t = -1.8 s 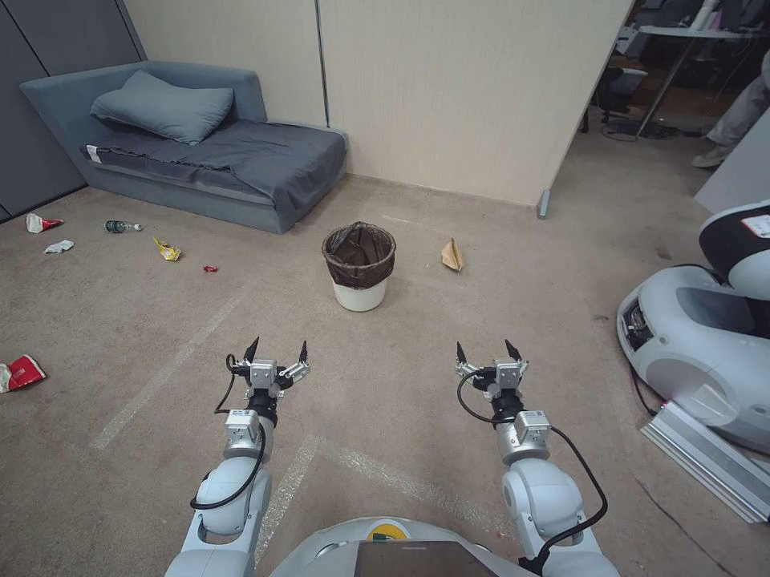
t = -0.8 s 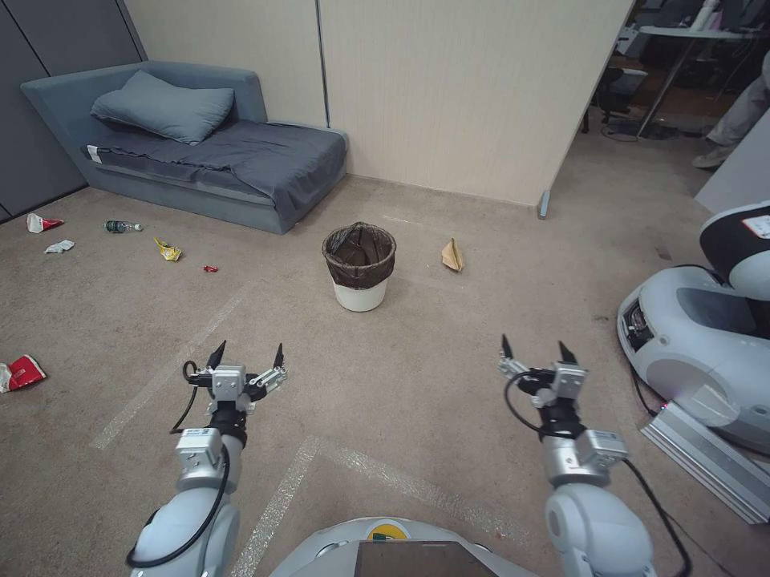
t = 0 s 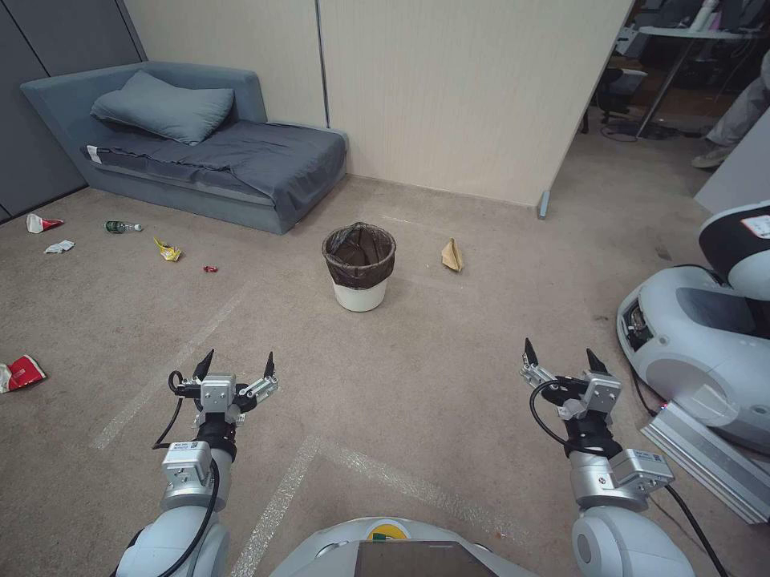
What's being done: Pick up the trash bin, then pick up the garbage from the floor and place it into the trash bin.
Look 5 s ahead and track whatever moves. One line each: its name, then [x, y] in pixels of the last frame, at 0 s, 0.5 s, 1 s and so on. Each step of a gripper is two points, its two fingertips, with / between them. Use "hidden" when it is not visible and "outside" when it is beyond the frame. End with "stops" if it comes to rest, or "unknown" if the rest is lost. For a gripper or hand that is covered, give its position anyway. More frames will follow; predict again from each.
white trash bin with black liner: [359, 267] [359, 268] [359, 281] [359, 295] [358, 314] [356, 336] [355, 360] [354, 384] [354, 404] stops
brown paper bag: [452, 256] [452, 257] [456, 268] [461, 279] [465, 293] [470, 310] [475, 327] [481, 344] [485, 357] stops
small red candy wrapper: [211, 269] [211, 270] [204, 283] [197, 295] [187, 309] [177, 328] [166, 347] [155, 365] [146, 380] stops
robot's left gripper: [215, 352]/[273, 351] [216, 352]/[274, 351] [218, 352]/[276, 352] [219, 352]/[276, 352] [220, 353]/[277, 353] [220, 353]/[278, 353] [220, 353]/[278, 353] [221, 353]/[278, 353] [249, 353]/[301, 354] [283, 356]/[330, 362] [288, 376]/[332, 382]

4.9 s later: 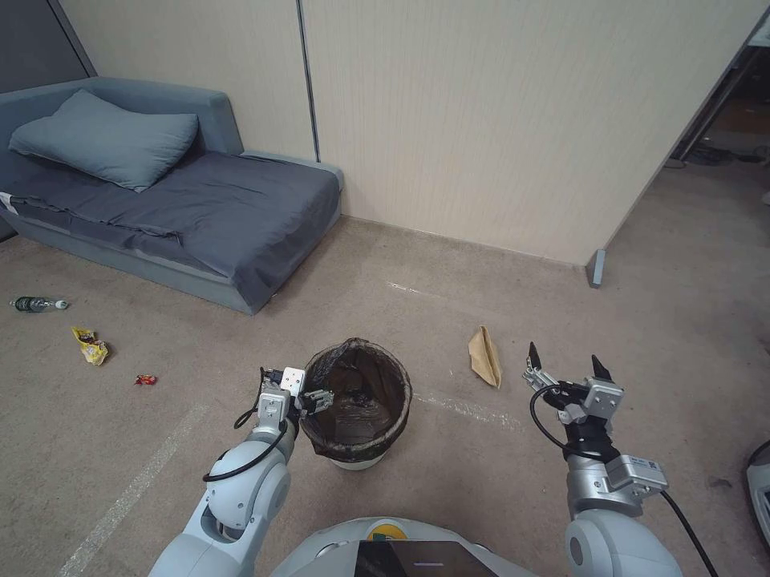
white trash bin with black liner: [354, 404] [352, 403] [350, 403] [348, 403] [350, 401] [347, 398] [342, 393] [337, 370] [344, 374] stops
small red candy wrapper: [146, 380] [146, 380] [146, 380] [146, 380] [146, 380] [146, 380] [146, 380] [146, 380] [146, 380] [144, 383] [137, 395]
robot's left gripper: [288, 372]/[332, 379] [293, 384]/[336, 389] [291, 385]/[333, 389] [289, 386]/[330, 389] [294, 380]/[313, 381] [302, 381]/[307, 381] [297, 365]/[300, 366] [285, 346]/[288, 346] stops

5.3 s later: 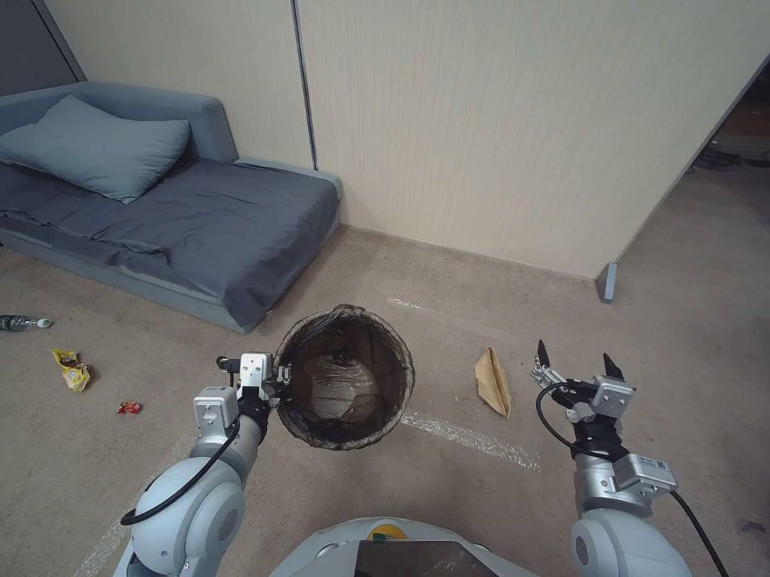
brown paper bag: [492, 382] [500, 401] [500, 412] stops
small red candy wrapper: [130, 408] [120, 426] [109, 441] stops
robot's right gripper: [605, 356]/[543, 343] [604, 356]/[542, 343] [585, 363]/[529, 351] [544, 376]/[500, 370] [531, 403]/[493, 394] [518, 415]/[482, 405] [515, 416]/[480, 406] [518, 412]/[483, 402] [515, 413]/[481, 402] [511, 412]/[482, 403] [498, 408]/[487, 405]

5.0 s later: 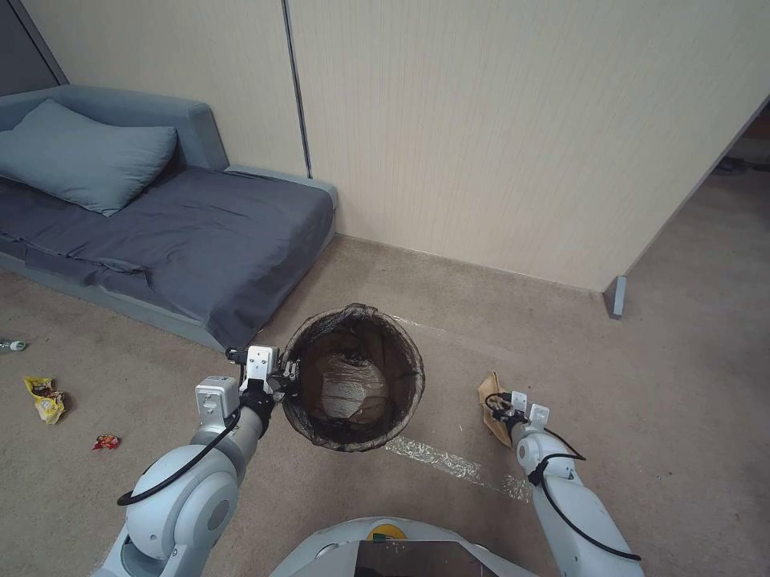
white trash bin with black liner: [353, 377] [353, 378] [354, 379] [354, 381] [356, 385] [359, 384] [361, 381] [362, 379] [361, 376] [348, 372] [336, 369]
brown paper bag: [496, 411] [505, 384] [514, 357] [488, 330] [409, 322] [355, 344] [337, 376] [340, 387] [338, 383] [327, 380] [316, 377]
small red candy wrapper: [107, 442] [108, 442] [109, 441] [109, 441] [109, 441] [109, 441] [109, 441] [109, 441] [112, 439] [127, 427] [141, 416]
robot's left gripper: [300, 347]/[303, 347] [301, 346]/[304, 346] [301, 347]/[303, 347] [300, 351]/[303, 351] [304, 353]/[306, 353] [310, 353]/[313, 353] [312, 349]/[315, 349] [312, 347]/[315, 347] [311, 344]/[313, 344] [299, 341]/[302, 341] [284, 339]/[286, 339]
robot's right gripper: [498, 408]/[487, 405] [492, 404]/[492, 404] [509, 363]/[509, 363] [488, 313]/[488, 313] [401, 303]/[400, 303] [343, 342]/[343, 342] [345, 356]/[331, 365] [368, 335]/[332, 357] [433, 304]/[389, 326] [522, 297]/[469, 306] [565, 337]/[508, 341]

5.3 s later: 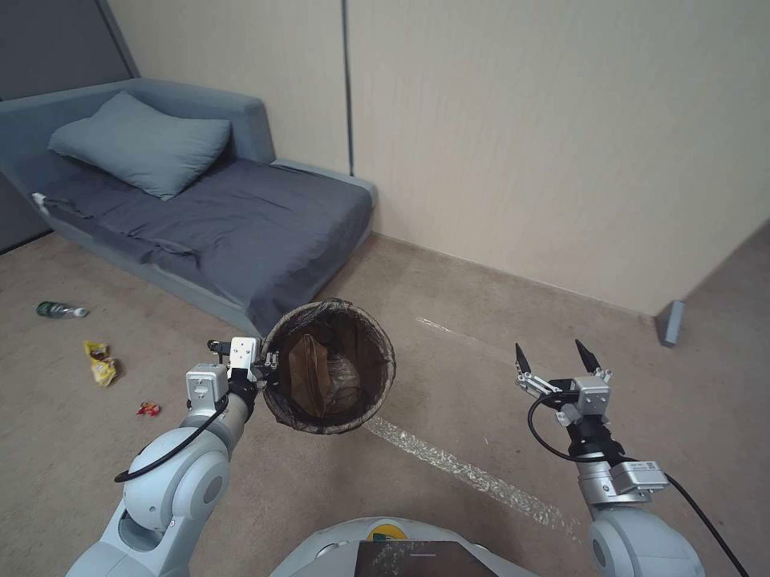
small red candy wrapper: [149, 409] [183, 386] hidden hidden hidden [422, 326] [423, 327] [424, 335] [427, 353] [431, 377] [434, 396]
robot's right gripper: [576, 343]/[519, 346] [576, 347]/[519, 350] [574, 351]/[518, 353] [569, 348]/[514, 349] [567, 346]/[513, 347] [566, 345]/[513, 344] [570, 347]/[516, 344] [567, 350]/[514, 348] [562, 351]/[510, 348] [557, 351]/[506, 348] [550, 351]/[500, 350]

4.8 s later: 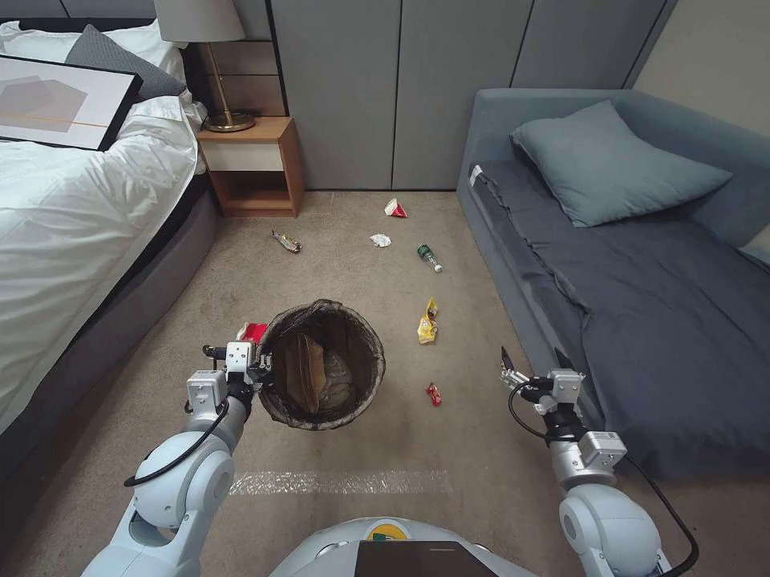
brown paper bag: [306, 373] [306, 369] [312, 365] [314, 364] [316, 363] [316, 364] stops
robot's left gripper: [270, 340]/[273, 340] [270, 337]/[273, 337] [276, 332]/[279, 333] [279, 329]/[282, 329] [282, 329]/[284, 329] [281, 329]/[284, 329] [282, 330]/[285, 330] stops
robot's right gripper: [555, 350]/[504, 348] [521, 361]/[479, 366] [497, 372]/[461, 379] [475, 388]/[442, 395] [457, 389]/[425, 399] [445, 386]/[415, 396] [446, 398]/[416, 408] [448, 398]/[418, 407] [448, 400]/[422, 408] [446, 405]/[435, 408] [444, 407]/[444, 407]

